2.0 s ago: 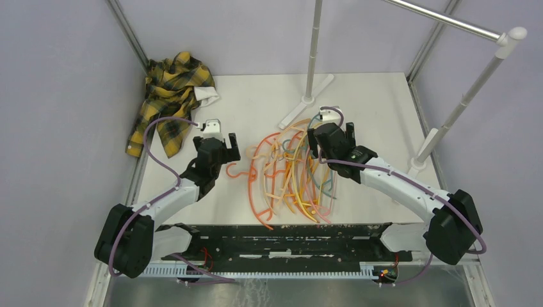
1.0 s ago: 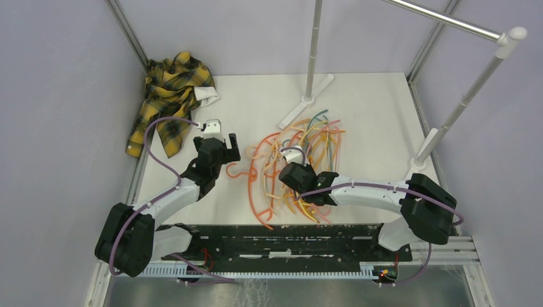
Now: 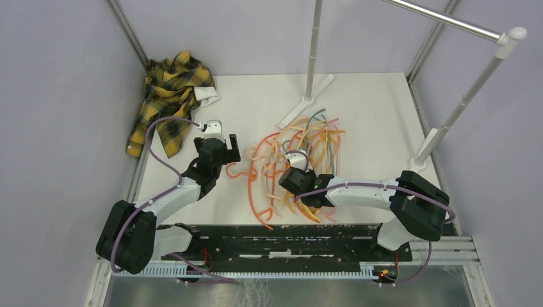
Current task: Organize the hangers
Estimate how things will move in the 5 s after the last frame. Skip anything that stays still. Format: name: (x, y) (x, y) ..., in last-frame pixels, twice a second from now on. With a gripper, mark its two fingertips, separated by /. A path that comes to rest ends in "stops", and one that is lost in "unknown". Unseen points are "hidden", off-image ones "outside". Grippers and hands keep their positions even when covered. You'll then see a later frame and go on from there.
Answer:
pink hanger: (322, 170) (327, 160) (360, 99) (378, 55) (394, 42) (415, 50) (437, 59) (446, 65) (440, 64) (432, 90) (437, 81)
robot's right gripper: (307, 185)/(311, 183) (312, 176)/(312, 176) (333, 116)/(333, 116) (344, 67)/(344, 67) (361, 52)/(361, 52) (389, 50)/(389, 50) (411, 61)/(411, 61) (423, 69)/(423, 69) (419, 67)/(433, 87) (455, 53)/(479, 76) (381, 43)/(404, 50)

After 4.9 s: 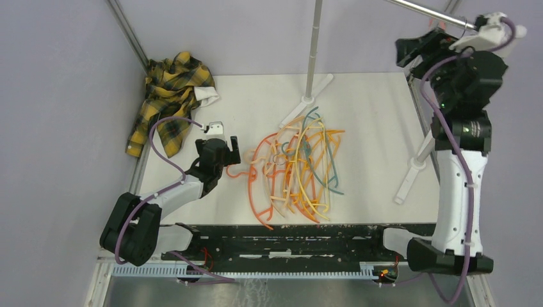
pink hanger: (437, 81) (439, 85) (436, 83) (432, 82) (429, 82) (432, 82) (426, 79) (424, 78) (434, 70) (437, 70) (432, 69)
yellow hanger: (311, 168) (311, 168) (311, 168) (312, 168) (312, 166) (314, 158) (323, 125) (335, 76) (361, 50) (379, 44) (393, 46)
robot's right gripper: (399, 40)/(422, 49) (306, 87)/(328, 82) (301, 155)/(316, 150) (296, 180)/(308, 174) (301, 185)/(301, 185) (303, 180)/(303, 180) (299, 139)/(299, 139) (297, 77)/(297, 77) (327, 53)/(327, 53) (348, 38)/(348, 38) (364, 39)/(364, 39)

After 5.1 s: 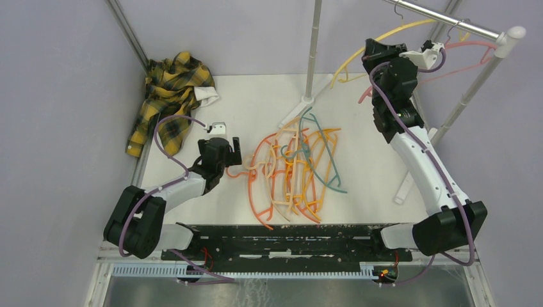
pink hanger: (429, 68) (432, 73) (435, 79) (438, 83) (441, 83) (436, 83) (434, 82) (438, 82) (461, 90) (476, 95) (468, 92)
yellow hanger: (396, 47) (397, 56) (395, 60) (401, 69) (407, 73) (410, 72) (411, 71) (423, 76) (456, 88) (478, 94) (461, 92)
robot's right gripper: (371, 41)/(371, 41) (378, 41)/(386, 55) (395, 57)/(408, 74) (378, 45)/(381, 46) (348, 40)/(365, 42) (346, 35)/(377, 31) (352, 26)/(385, 23) (383, 23)/(416, 27) (434, 35)/(463, 51) (445, 43)/(474, 61) (429, 58)/(460, 72)

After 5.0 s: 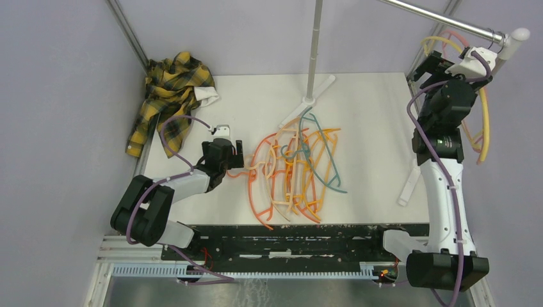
pink hanger: (468, 92) (459, 90) (451, 90) (451, 92) (456, 94) (463, 94) stops
yellow hanger: (461, 92) (449, 88) (441, 87) (442, 87) (448, 89) (454, 91) stops
teal hanger: (317, 155) (317, 155) (317, 155) (317, 155) (317, 155) (320, 153) (328, 131) (325, 70) (334, 38) (350, 29) (349, 22)
amber-orange hanger: (311, 169) (311, 169) (311, 169) (311, 169) (311, 169) (314, 169) (322, 170) stops
robot's right gripper: (428, 58)/(460, 72) (385, 73)/(415, 74) (323, 103)/(345, 95) (312, 167)/(327, 161) (313, 179)/(326, 175) (317, 179)/(319, 179) (317, 160)/(317, 160) (294, 89)/(294, 89) (311, 56)/(311, 56) (326, 40)/(326, 40) (321, 40)/(321, 40)

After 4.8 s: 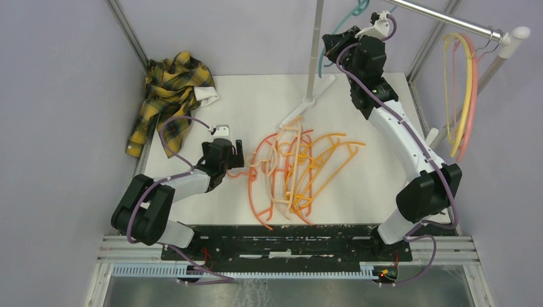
pink hanger: (464, 93) (461, 93) (458, 93) (456, 93) stops
yellow hanger: (457, 90) (455, 90) (451, 89) (450, 89) (447, 89) stops
teal hanger: (354, 24) (343, 20) (334, 20) (331, 23) (330, 30) (321, 29) (327, 27) (326, 25) stops
peach hanger: (281, 167) (281, 167) (281, 167) (281, 167) (281, 167) (281, 167) (280, 166) (279, 163) (284, 150) (330, 114) (347, 84)
robot's right gripper: (326, 37)/(326, 37) (316, 37)/(316, 37) (310, 43)/(316, 46) (317, 52)/(338, 61) (323, 103)/(346, 106) (289, 173)/(306, 168) (266, 190)/(281, 183) (270, 190)/(272, 190) (276, 177)/(276, 177) (306, 143)/(306, 143) (312, 102)/(312, 102)

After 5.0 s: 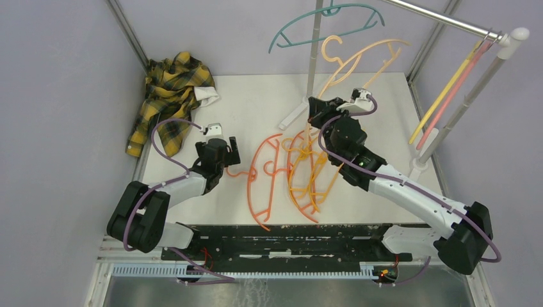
teal hanger: (327, 22) (323, 23) (320, 25) (319, 25) (322, 24) (320, 25) (322, 30) (336, 30) (328, 30) (326, 30) (323, 30)
peach hanger: (348, 81) (349, 52) (347, 35) (345, 27) (335, 22) (330, 25) (331, 33) (344, 33) (335, 34) (329, 34) (327, 33)
robot's right gripper: (312, 98)/(312, 98) (308, 69)/(308, 69) (317, 43)/(317, 43) (319, 35)/(319, 35) (309, 32)/(309, 32) (306, 46)/(317, 58) (324, 64)/(341, 77) (315, 115)/(335, 122) (303, 160)/(316, 162) (309, 168)/(317, 170) (311, 172)/(315, 173)

